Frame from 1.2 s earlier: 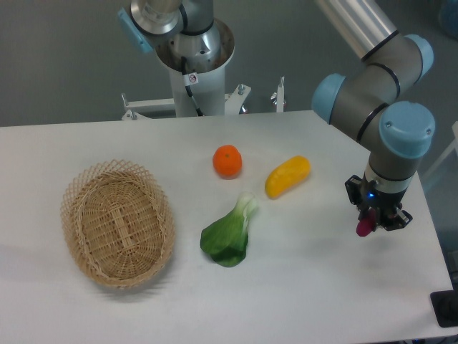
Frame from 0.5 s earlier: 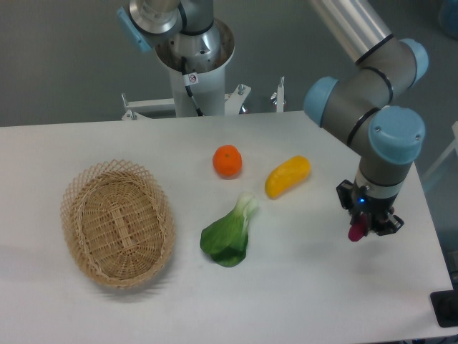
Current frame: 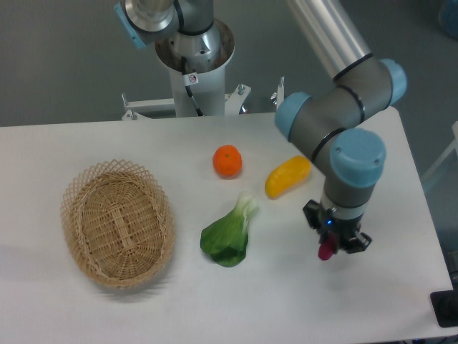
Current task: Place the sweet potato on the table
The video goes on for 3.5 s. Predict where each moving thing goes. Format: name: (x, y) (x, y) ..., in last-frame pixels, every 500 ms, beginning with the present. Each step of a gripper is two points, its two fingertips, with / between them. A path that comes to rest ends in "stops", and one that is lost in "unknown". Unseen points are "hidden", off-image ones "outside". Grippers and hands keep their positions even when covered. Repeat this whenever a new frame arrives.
purple sweet potato: (336, 241) (300, 265) (268, 281) (252, 286) stops
gripper: (332, 246)/(329, 244) (294, 276)/(291, 274) (257, 292)/(254, 290) (251, 296)/(237, 286) (265, 301)/(231, 276) (316, 280)/(280, 255) (362, 254)/(326, 228) (387, 235)/(352, 208)

